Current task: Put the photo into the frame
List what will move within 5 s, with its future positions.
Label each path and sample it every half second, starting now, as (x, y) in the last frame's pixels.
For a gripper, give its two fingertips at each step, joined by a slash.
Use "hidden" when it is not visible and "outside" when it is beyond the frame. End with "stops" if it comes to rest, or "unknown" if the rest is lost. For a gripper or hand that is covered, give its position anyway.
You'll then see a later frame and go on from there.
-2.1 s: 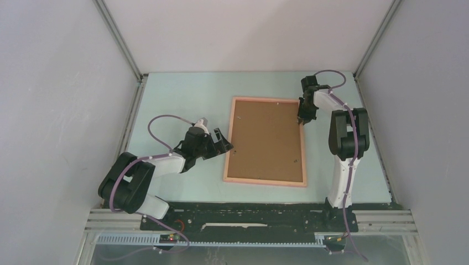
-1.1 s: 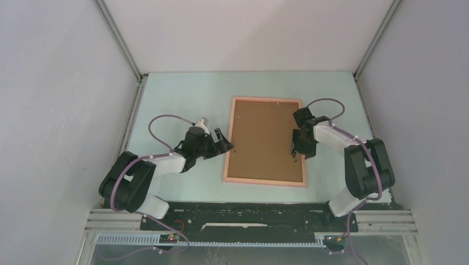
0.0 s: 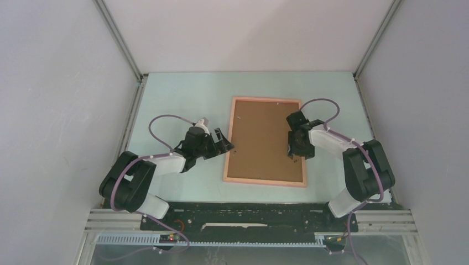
robot's right gripper: (293, 158)/(305, 158) (295, 160)/(307, 162) (304, 162)/(304, 162) (294, 161)/(307, 163) (289, 148)/(303, 151) (291, 144)/(303, 147) (299, 149)/(310, 153) (298, 149)/(304, 151) stops

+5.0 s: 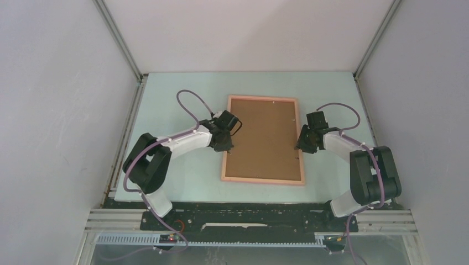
robot's left gripper: (225, 149)/(226, 149) (214, 134)/(228, 131) (223, 116)/(238, 114) (223, 119)/(235, 117) (225, 118)/(233, 116) (225, 117)/(231, 116) (218, 117)/(226, 117) (216, 118)/(226, 119) (219, 120)/(225, 120) (216, 122)/(225, 121) (214, 148)/(227, 145)

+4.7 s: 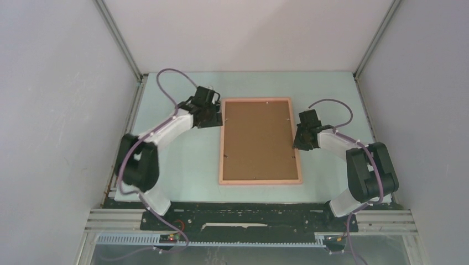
pink picture frame: (259, 141) (258, 142) (257, 140) (257, 136) (255, 127) (252, 109) (277, 114) (303, 129) (305, 131) (310, 131) (313, 132)
robot's left gripper: (209, 126)/(221, 124) (227, 156)/(240, 158) (259, 174)/(266, 191) (276, 174)/(282, 189) (271, 170)/(273, 173) (263, 153)/(264, 154) (260, 135)/(261, 136) (261, 136)/(263, 138) (255, 136)/(256, 135) (262, 132)/(262, 131) (263, 131)/(264, 130)
robot's right gripper: (294, 147)/(297, 148) (293, 153)/(293, 153) (293, 149)/(293, 149) (294, 149)/(294, 149) (292, 141)/(292, 141) (292, 116)/(304, 120) (299, 118)/(311, 122) (300, 121)/(312, 126) (300, 125)/(312, 129) stops

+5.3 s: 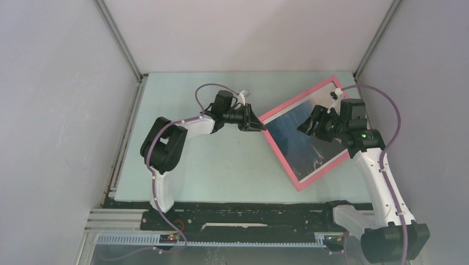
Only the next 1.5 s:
pink picture frame: (315, 132) (311, 137) stops
robot's left gripper: (264, 130)/(265, 130) (247, 140)/(257, 137) (227, 125)/(241, 124) (168, 108)/(187, 115)
robot's right gripper: (299, 128)/(311, 132) (298, 133)/(310, 137) (294, 138)/(308, 141) (301, 135)/(319, 131)

